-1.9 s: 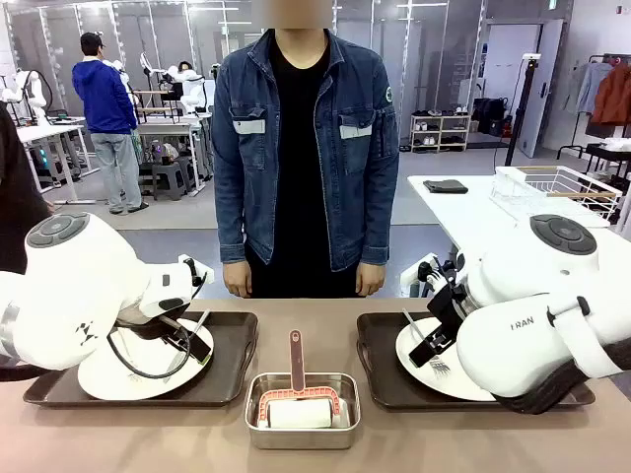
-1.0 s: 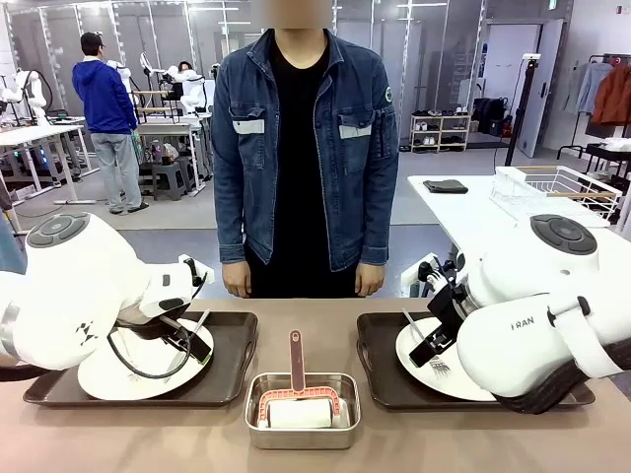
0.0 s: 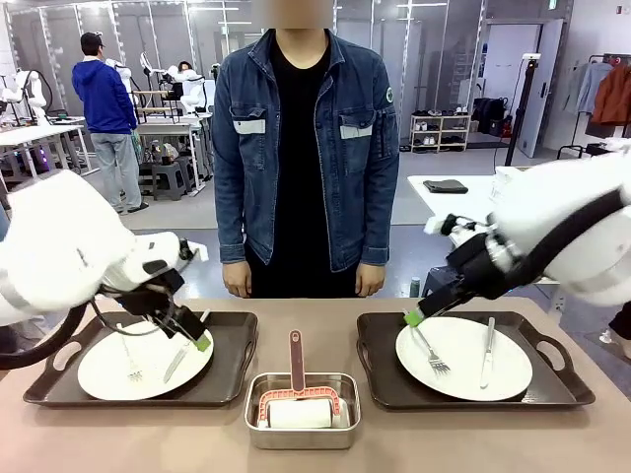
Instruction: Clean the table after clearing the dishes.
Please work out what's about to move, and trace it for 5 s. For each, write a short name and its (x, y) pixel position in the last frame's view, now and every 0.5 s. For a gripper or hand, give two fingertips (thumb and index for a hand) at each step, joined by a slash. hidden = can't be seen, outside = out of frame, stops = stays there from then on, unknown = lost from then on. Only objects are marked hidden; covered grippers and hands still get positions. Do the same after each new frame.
dark brown tray: (471, 360) (471, 360) (471, 360) (471, 360) (471, 360) (471, 360) (471, 360) (471, 360) (468, 357) (463, 352) (453, 273)
white plate: (463, 358) (463, 358) (463, 358) (463, 358) (463, 358) (463, 358) (463, 358) (463, 358) (461, 354) (456, 348) (454, 269)
silver fork: (426, 342) (426, 342) (426, 342) (426, 342) (426, 342) (426, 342) (426, 342) (426, 342) (423, 339) (419, 334) (430, 270)
silver knife: (488, 353) (488, 353) (488, 353) (488, 353) (488, 353) (488, 353) (488, 353) (488, 353) (485, 349) (479, 344) (458, 264)
hand on the left: (249, 292)/(245, 298) (249, 292)/(245, 298) (249, 292)/(245, 298) (249, 292)/(245, 298) (248, 292)/(243, 298) (248, 292)/(244, 298) (258, 292)/(253, 299) (295, 295)/(292, 305) (335, 313)/(334, 333) (368, 339)/(367, 372) (415, 267)/(423, 298)
hand on the right: (357, 291)/(362, 297) (357, 291)/(362, 297) (357, 291)/(362, 297) (357, 291)/(362, 297) (357, 291)/(362, 297) (358, 291)/(362, 297) (402, 288)/(408, 294) (489, 280)/(497, 291) (527, 289)/(539, 303) (527, 309)/(542, 323) (468, 226)/(480, 244)
robot's left gripper: (204, 349)/(176, 334) (179, 302)/(168, 314) (95, 288)/(101, 316) outside/(6, 321) outside outside stops
robot's right gripper: (433, 314)/(407, 324) (451, 313)/(434, 303) (495, 316)/(488, 292) (583, 302)/(578, 271) outside stops

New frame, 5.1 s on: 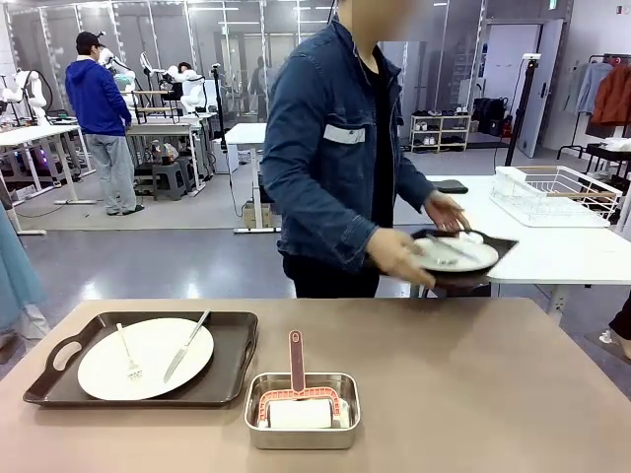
dark brown tray: (451, 257) (455, 216) (457, 212) (469, 210) (474, 209) (475, 209) (475, 209) (475, 209) (475, 209) hidden hidden
white plate: (454, 253) (456, 212) (454, 208) (464, 206) (470, 207) (471, 207) (471, 207) (471, 207) hidden hidden hidden
silver fork: (432, 257) hidden hidden hidden (457, 210) (464, 208) (465, 207) hidden hidden hidden hidden
silver knife: (454, 248) (449, 205) hidden hidden (467, 203) (467, 203) (467, 203) (467, 203) hidden hidden hidden
dark grey cloth: (446, 186) (446, 186) (446, 186) hidden hidden (446, 186) hidden hidden hidden hidden (460, 152)
hand on the left: (424, 252)/(434, 283) (472, 214)/(478, 235) (483, 214)/(487, 230) (494, 211)/(498, 225) (492, 205)/(491, 218) (465, 206)/(470, 212) (460, 202)/(465, 206) (467, 177)/(462, 182) outside outside outside
hand on the right: (456, 210)/(467, 228) (437, 176)/(438, 191) outside outside outside outside outside outside outside outside outside
robot's right gripper: outside (546, 176)/(535, 157) (451, 165)/(443, 161) (376, 229)/(377, 237) (356, 273)/(367, 284) (361, 259)/(371, 270) (340, 268)/(346, 280) (310, 307)/(312, 318) (297, 337)/(300, 346) (293, 348)/(297, 354) (292, 358)/(297, 360)

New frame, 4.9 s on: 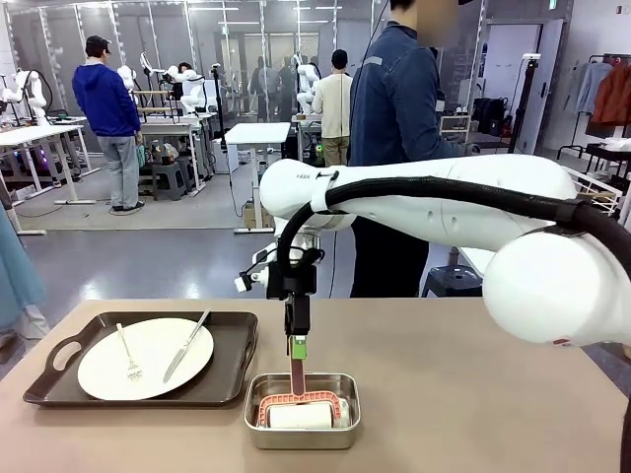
silver fork: hidden (516, 133) (510, 177) hidden hidden hidden hidden hidden hidden hidden hidden
silver knife: hidden hidden hidden hidden hidden hidden hidden hidden (466, 149) (511, 144) (511, 177)
pink lint roller: (299, 393) (300, 395) (300, 396) (300, 397) (301, 396) (321, 347) (356, 339) (411, 390) (449, 423) (450, 437) (451, 420)
dark grey cloth: (463, 151) (447, 155) (442, 158) hidden hidden hidden (458, 171) (467, 161) (461, 147) hidden hidden
hand on the left: outside (518, 142)/(519, 151) (517, 160)/(514, 169) (467, 184)/(462, 192) outside outside outside outside (465, 150)/(465, 159) (512, 146)/(512, 155) (519, 163)/(514, 174)
robot's right gripper: (293, 357)/(298, 359) (292, 365)/(297, 365) (294, 370)/(300, 368) (296, 370)/(300, 369) (301, 366)/(302, 366) (310, 336)/(310, 335) (374, 278)/(372, 275) (441, 326)/(439, 317) (495, 416)/(490, 408) (489, 430)/(485, 421) (490, 415)/(486, 406)

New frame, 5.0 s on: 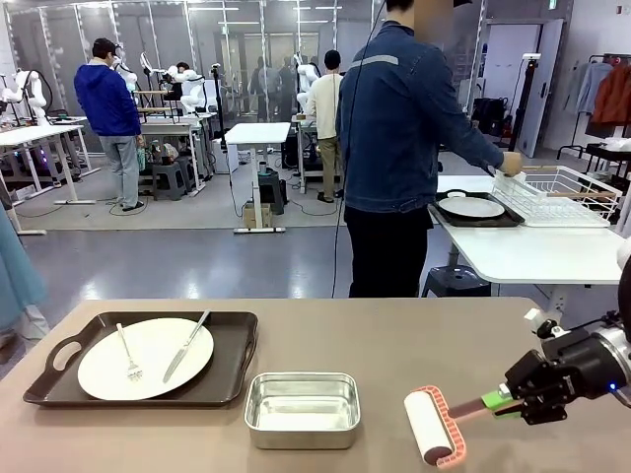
white plate: (471, 207) (471, 206) (463, 195) (470, 182) (483, 177) (478, 172) (511, 162) (540, 162) (560, 169) (580, 176) (587, 178)
pink lint roller: (451, 420) (429, 381) (408, 385) (438, 386) (490, 386) (533, 386) (571, 380) (590, 371) (595, 362) (599, 352) (601, 348)
dark grey cloth: hidden hidden (452, 161) (468, 164) (463, 162) (481, 162) (473, 159) hidden hidden hidden hidden
hand on the left: (519, 163)/(514, 174) (481, 210)/(483, 220) (483, 197)/(478, 207) (478, 178)/(472, 186) (482, 173)/(478, 182) (474, 169)/(470, 177) (504, 160)/(497, 169) (536, 155)/(531, 164) (562, 154)/(562, 162) (587, 152)/(593, 160) (530, 183)/(531, 192)
robot's right gripper: (490, 415)/(486, 406) (465, 375)/(459, 366) (439, 375)/(431, 367) (459, 381)/(451, 373) (519, 370)/(510, 363) (565, 370)/(553, 364) (614, 368)/(601, 362) outside/(625, 331) outside/(628, 323) stops

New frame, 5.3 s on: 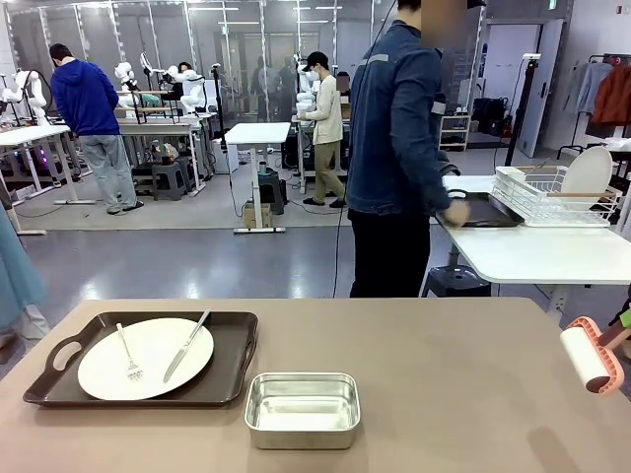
pink lint roller: (601, 348) (531, 314) (380, 304) (301, 368) (304, 365) (303, 365) (299, 366) (299, 373) (298, 378) stops
dark grey cloth: (444, 168) (449, 182) hidden hidden hidden hidden hidden (449, 185) hidden hidden hidden
hand on the left: (463, 215)/(456, 226) (409, 244)/(400, 253) outside (419, 238)/(408, 244) outside (286, 255)/(283, 264) (246, 259)/(244, 267) (249, 269)/(249, 277) (267, 286)/(264, 294) (263, 291)/(259, 298) (254, 292)/(249, 299)
hand on the right: outside (434, 179)/(445, 166) outside outside outside outside (365, 260)/(367, 266) (362, 274)/(365, 282) (381, 290)/(386, 297) (378, 293)/(384, 300) (369, 293)/(375, 300)
robot's right gripper: outside/(628, 324) (551, 286)/(539, 287) (393, 276)/(387, 282) (308, 328)/(307, 339) (310, 327)/(309, 338) (310, 327)/(309, 338) (302, 331)/(300, 339) (300, 338)/(298, 345) (299, 347)/(297, 353) (301, 334)/(297, 352) (299, 330)/(294, 350)

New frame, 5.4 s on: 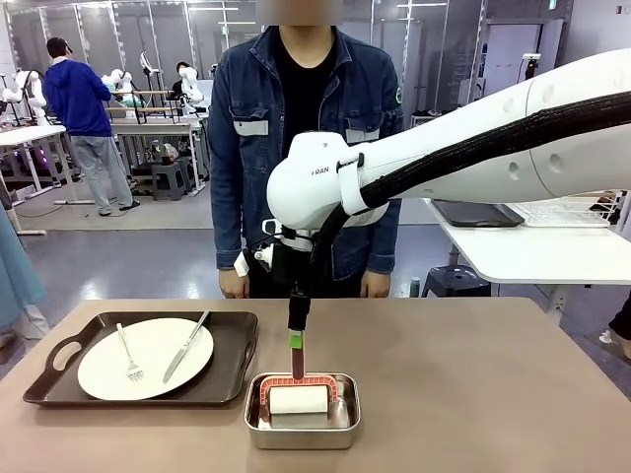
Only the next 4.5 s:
hand on the left: (246, 293)/(242, 300) (247, 293)/(242, 300) (247, 293)/(243, 300) (249, 293)/(244, 300) (250, 293)/(246, 300) (252, 293)/(247, 300) (253, 293)/(248, 300) (255, 293)/(250, 300) (260, 293)/(255, 300) (264, 293)/(259, 301)
hand on the right: (362, 293)/(368, 300) (362, 293)/(368, 300) (363, 293)/(369, 300) (363, 293)/(369, 300) (363, 293)/(369, 300) (363, 293)/(369, 300) (364, 293)/(370, 300) (367, 293)/(373, 300) (373, 294)/(379, 300) (379, 295)/(385, 301)
robot's right gripper: (299, 323)/(294, 346) (300, 324)/(294, 346) (299, 324)/(294, 346) (303, 311)/(297, 333) (345, 268)/(328, 279) (439, 246)/(414, 241) (543, 276)/(519, 261) outside/(621, 282) (627, 310)/(624, 286) (627, 311)/(629, 289)

